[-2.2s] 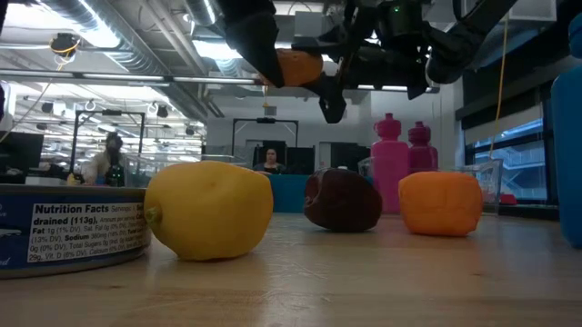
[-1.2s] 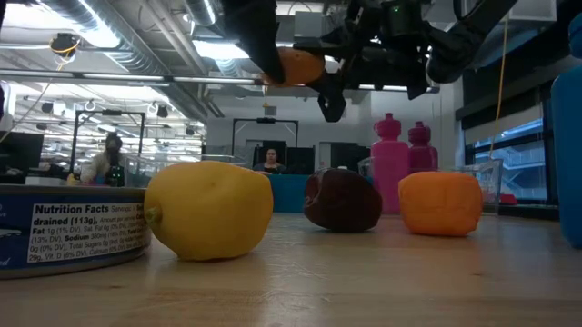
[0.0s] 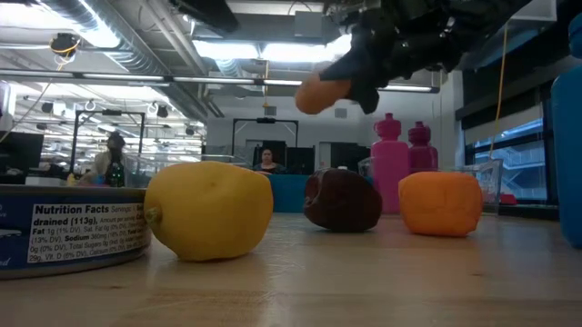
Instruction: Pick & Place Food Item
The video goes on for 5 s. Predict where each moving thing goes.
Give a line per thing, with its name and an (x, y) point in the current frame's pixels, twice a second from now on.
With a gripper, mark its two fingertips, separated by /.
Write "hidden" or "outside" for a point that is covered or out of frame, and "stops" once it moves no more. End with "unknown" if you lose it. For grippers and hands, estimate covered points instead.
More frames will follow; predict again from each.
orange toy carrot: (324, 92) (324, 98) (323, 107) (312, 126) (302, 145) (300, 157) (298, 161) (297, 166) (296, 172) (296, 173) hidden
robot's left gripper: (232, 32)/(237, 28) (227, 66)/(235, 59) (227, 77)/(237, 68) stops
robot's right gripper: (320, 79)/(320, 93) (326, 102)/(330, 112) (314, 105)/(320, 110) (298, 135)/(304, 137) (296, 143)/(301, 145) (293, 158)/(298, 161) (292, 161)/(297, 164) (289, 173)/(293, 175) stops

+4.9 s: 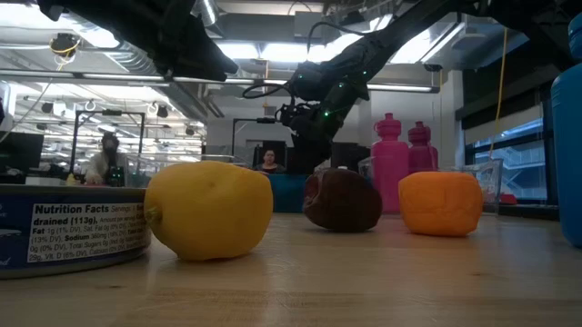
robot's left gripper: (226, 77)/(236, 70) (226, 78)/(236, 71) (223, 84)/(232, 78) (223, 84)/(232, 79) (223, 84)/(233, 77) (223, 84)/(233, 77) (222, 85)/(232, 79) (223, 84)/(233, 77) (222, 85)/(235, 73) (229, 72)/(242, 55) (230, 78)/(244, 61)
robot's right gripper: (287, 176)/(293, 179) (283, 173)/(291, 177) (267, 96)/(275, 108) (304, 83)/(306, 104) (358, 88)/(351, 114) (348, 97)/(349, 120) (367, 68)/(363, 94) (474, 19)/(448, 57) outside outside/(578, 16) outside/(560, 17)

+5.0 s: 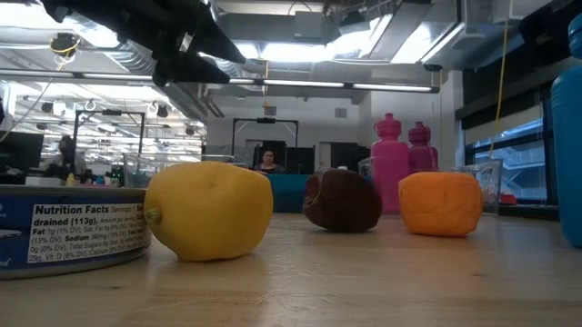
blue water bottle: (575, 144) (574, 143) (572, 141) (570, 138) (571, 138) (569, 108) (550, 58) (513, 52) (467, 74) (456, 90) (454, 104)
robot's right gripper: outside/(560, 17) outside/(555, 26) outside/(568, 22) outside outside outside outside outside outside/(458, 1) (440, 33)/(440, 36) (439, 51)/(441, 53)

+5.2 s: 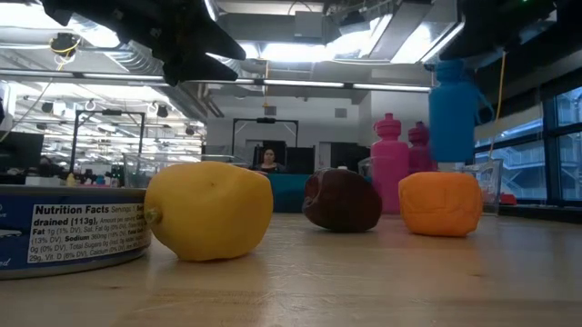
blue water bottle: (453, 110) (457, 114) (456, 136) (459, 159) (459, 164) (459, 164) (459, 164) (455, 162) (449, 167) (443, 193) (442, 194)
robot's right gripper: (441, 58)/(444, 59) (444, 68)/(447, 68) (438, 91)/(441, 90) (438, 118)/(441, 118) (436, 122)/(440, 122) (436, 123)/(441, 122) (432, 123)/(445, 123) (430, 104)/(446, 106) (431, 99)/(445, 101) stops

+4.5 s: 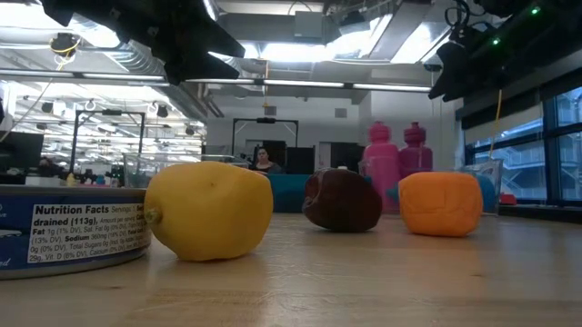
robot's left gripper: (239, 75)/(245, 55) (239, 75)/(244, 55) (239, 75)/(245, 55) (239, 75)/(244, 55) (239, 75)/(245, 55) (239, 75)/(244, 56) (239, 75)/(244, 56) (236, 78)/(242, 67) stops
robot's right gripper: (428, 98)/(442, 101) (427, 97)/(441, 101) (428, 98)/(441, 101) (428, 98)/(437, 102) (424, 94)/(425, 96) (416, 110)/(416, 113) (414, 118)/(414, 123) (399, 119)/(400, 124) (399, 133)/(398, 134) (403, 157)/(401, 157) (410, 165)/(405, 165)

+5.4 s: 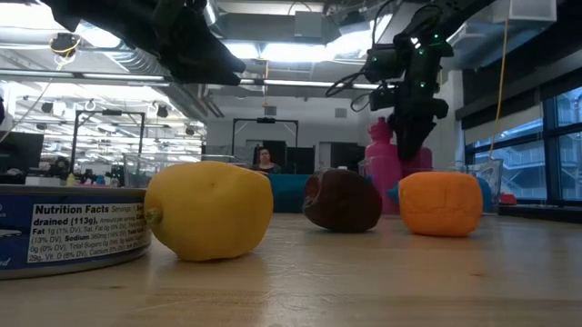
robot's right gripper: (408, 164)/(402, 165) (414, 167)/(409, 165) (412, 146)/(408, 144) (416, 136)/(412, 137) (416, 154)/(411, 151) (410, 163)/(404, 159) (414, 176)/(407, 171) (415, 176)/(408, 172) (414, 176)/(407, 172) (414, 177)/(407, 173) (411, 131)/(408, 129)

